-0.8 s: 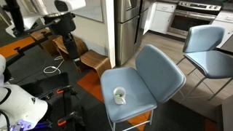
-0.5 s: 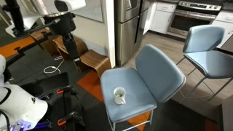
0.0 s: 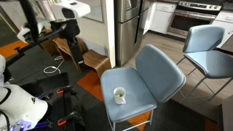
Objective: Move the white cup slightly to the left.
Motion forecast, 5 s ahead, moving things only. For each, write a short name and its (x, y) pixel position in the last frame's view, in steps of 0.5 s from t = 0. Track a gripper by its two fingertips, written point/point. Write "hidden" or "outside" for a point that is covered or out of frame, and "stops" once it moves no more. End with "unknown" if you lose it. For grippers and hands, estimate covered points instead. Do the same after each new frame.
white cup: (120, 96) (120, 96) (120, 96) (120, 96) (120, 96) (121, 96) (122, 97) (122, 94) (122, 89) (121, 81) (121, 81)
gripper: (84, 66)/(80, 55) (102, 72)/(95, 63) (105, 81)/(98, 73) (110, 84)/(103, 77) (117, 88)/(110, 81) (120, 92)/(114, 86) (119, 92)/(118, 90) (120, 91)/(119, 90) (120, 84)/(119, 83) (119, 78)/(118, 77) (118, 78)/(118, 77)

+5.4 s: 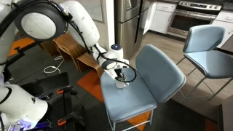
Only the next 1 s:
gripper: (119, 78)/(118, 77) (121, 78)/(117, 74) (121, 76)/(115, 70)

